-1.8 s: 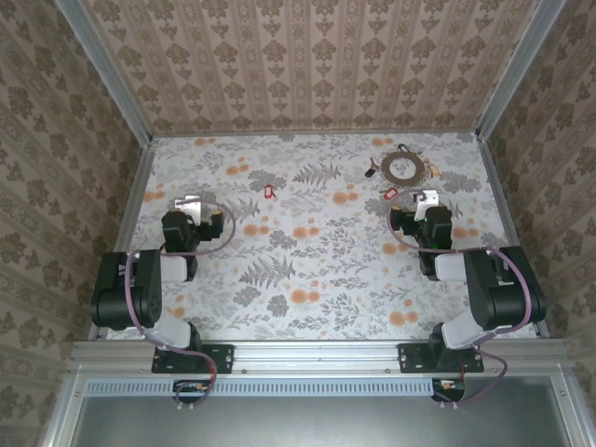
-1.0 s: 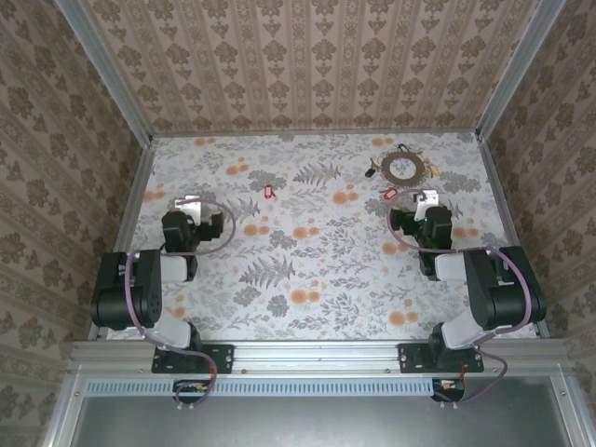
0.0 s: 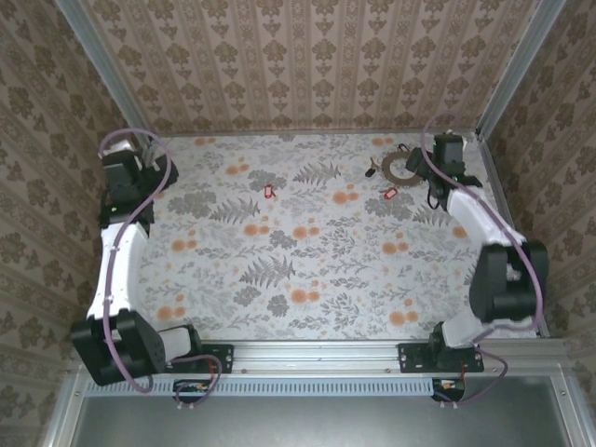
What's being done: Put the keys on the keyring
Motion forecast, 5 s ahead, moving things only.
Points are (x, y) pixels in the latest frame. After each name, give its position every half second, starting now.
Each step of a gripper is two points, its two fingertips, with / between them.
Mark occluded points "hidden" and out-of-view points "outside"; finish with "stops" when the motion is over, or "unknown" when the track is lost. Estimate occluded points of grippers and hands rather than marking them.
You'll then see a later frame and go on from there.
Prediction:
metal keyring disc with tagged keys: (402, 169) (402, 169) (399, 170) (357, 202) (318, 239) (309, 250) stops
robot's left gripper: (131, 180)/(164, 163) (162, 203)/(193, 190) (163, 202)/(195, 191) (165, 203)/(197, 192) (166, 203)/(199, 193) (175, 203)/(208, 196) (204, 194)/(235, 193) (214, 190)/(245, 193) stops
robot's right gripper: (418, 158)/(446, 170) (402, 166)/(422, 175) (407, 182)/(428, 188) (360, 216)/(383, 215) (310, 263)/(333, 255) (344, 259)/(357, 255) (340, 269)/(346, 259) (332, 268)/(333, 256) (332, 265)/(332, 254) (331, 269)/(330, 259) (328, 272)/(327, 266)

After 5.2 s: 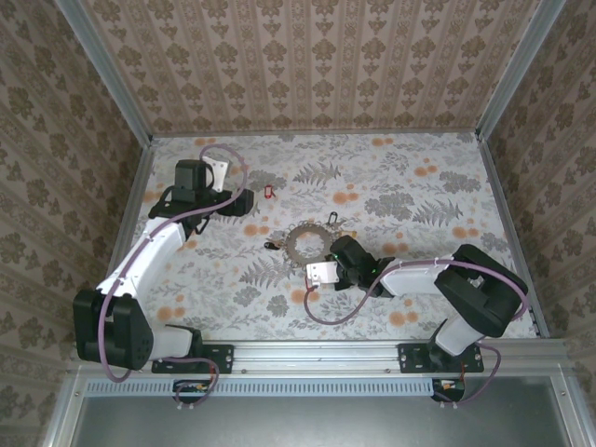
metal keyring disc with tagged keys: (308, 245) (308, 245) (308, 245) (313, 250) (317, 255) (321, 262) (318, 266) stops
robot's left gripper: (217, 190)/(248, 196) (217, 192)/(248, 198) (218, 193)/(249, 199) (218, 193)/(249, 200) (251, 200)/(272, 219) (297, 239)/(298, 252) (309, 251)/(309, 255) (311, 250)/(311, 256) (312, 248)/(313, 251) (312, 244)/(313, 248) (313, 246)/(313, 246)
robot's right gripper: (327, 267)/(327, 262) (329, 259)/(329, 254) (327, 262)/(327, 257) (328, 262)/(328, 258) (325, 250)/(325, 249) (323, 244)/(323, 244) (320, 251)/(320, 250) (318, 250)/(318, 249) (317, 249)/(317, 248) (316, 244)/(316, 243) (316, 247)/(317, 242)

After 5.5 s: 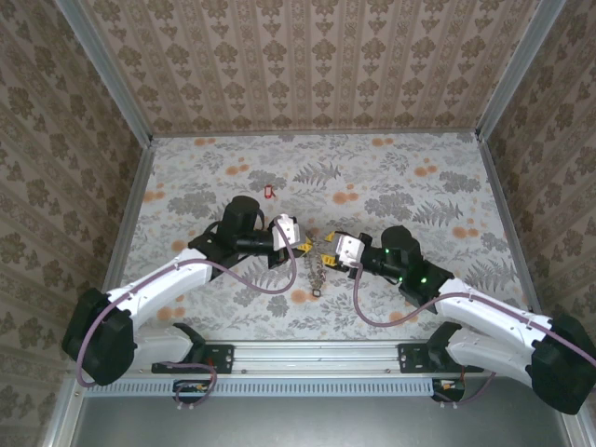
metal keyring disc with tagged keys: (316, 264) (318, 266) (319, 268) (317, 268) (314, 270) (315, 271) (317, 270) (319, 266) (313, 261) (305, 261) (299, 266)
robot's left gripper: (311, 246)/(311, 246) (312, 249)/(312, 249) (312, 251)/(312, 251) (313, 251)/(313, 252) (313, 255)/(313, 255) (313, 254)/(313, 255) (313, 255)/(313, 255) (312, 257)/(312, 258) (305, 251)/(306, 264) (286, 246)/(289, 260) (297, 244)/(298, 256)
robot's right gripper: (321, 254)/(325, 240) (323, 255)/(325, 246) (321, 256)/(325, 244) (323, 257)/(326, 245) (321, 255)/(323, 249) (322, 254)/(324, 246) (322, 254)/(324, 248) (321, 248)/(321, 248) (313, 242)/(313, 241) (309, 245)/(309, 244) (308, 247)/(308, 246)

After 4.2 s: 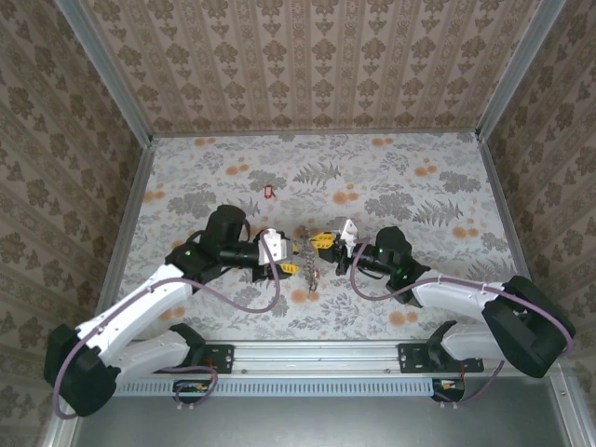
metal keyring disc with tagged keys: (308, 259) (303, 263) (299, 267) (302, 269) (305, 272) (302, 269) (300, 271) (300, 271) (301, 270) (302, 270) (292, 265)
robot's left gripper: (297, 253)/(298, 268) (289, 245)/(291, 257) (300, 244)/(301, 253) (302, 248)/(302, 249) (301, 251)/(301, 252) (299, 254)/(299, 254) (299, 253)/(299, 255) (297, 246)/(298, 257) (301, 253)/(301, 254) (302, 253)/(302, 254) (292, 251)/(292, 251)
robot's right gripper: (312, 241)/(312, 241) (309, 247)/(309, 246) (307, 247)/(308, 246) (307, 247)/(307, 247) (305, 251)/(307, 242) (306, 258)/(307, 250) (304, 254)/(304, 253) (303, 253)/(303, 253) (304, 253)/(304, 253) (304, 255)/(304, 254) (306, 261)/(309, 243)

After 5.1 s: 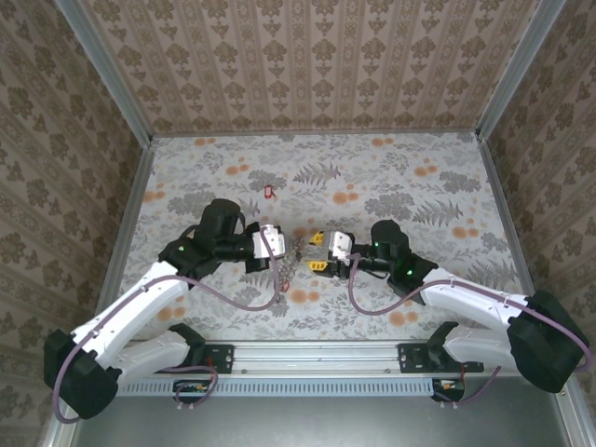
metal keyring disc with tagged keys: (290, 264) (284, 260) (275, 257) (277, 260) (280, 263) stops
robot's left gripper: (289, 248)/(289, 249) (280, 245)/(280, 245) (274, 241)/(274, 241) (276, 241)/(276, 241) (278, 238)/(279, 245) (278, 241)/(279, 252) (283, 249)/(283, 250) (281, 246)/(281, 246) (281, 244)/(282, 244) (283, 244)/(283, 246) (284, 247)/(284, 248)
robot's right gripper: (306, 261)/(310, 243) (296, 252)/(299, 234) (276, 243)/(277, 230) (278, 245)/(279, 237) (280, 244)/(280, 244) (285, 250)/(285, 249) (286, 250)/(286, 250) (286, 251)/(287, 241) (286, 244)/(286, 243) (288, 248)/(288, 247) (288, 249)/(288, 249)

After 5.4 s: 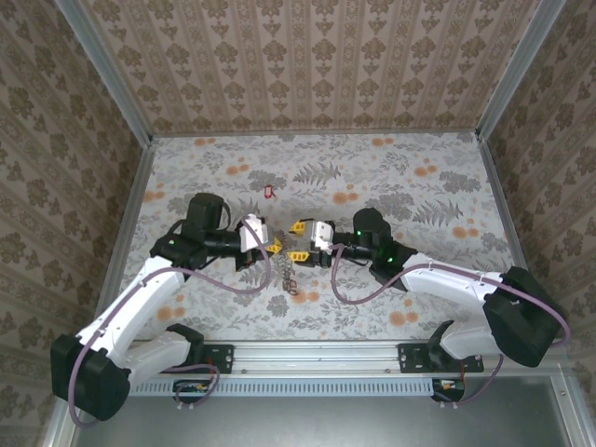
metal keyring disc with tagged keys: (284, 263) (265, 256) (241, 240) (240, 236) (239, 239) (239, 239) (239, 239) (239, 238) (242, 240) (250, 241) (258, 239)
key with red tag: (269, 192) (269, 192) hidden (269, 192) hidden hidden (269, 192) (270, 192) (286, 205) (301, 218) (301, 218)
robot's left gripper: (280, 247)/(280, 247) (255, 236)/(255, 237) (225, 218)/(225, 219) (227, 220)/(228, 220) (229, 222)/(229, 223) (229, 222)/(229, 222) (228, 220)/(229, 220) (229, 220)/(229, 220) (229, 221)/(230, 221) (239, 223)/(240, 224) (259, 226)/(260, 226)
robot's right gripper: (287, 252)/(290, 232) (276, 211)/(299, 183) (255, 170)/(285, 166) (260, 190)/(289, 191) (275, 193)/(304, 195) (279, 197)/(308, 197) (236, 172)/(262, 174) (240, 180)/(265, 184) (264, 205)/(291, 208) (312, 223)/(344, 224) (306, 216)/(315, 221)

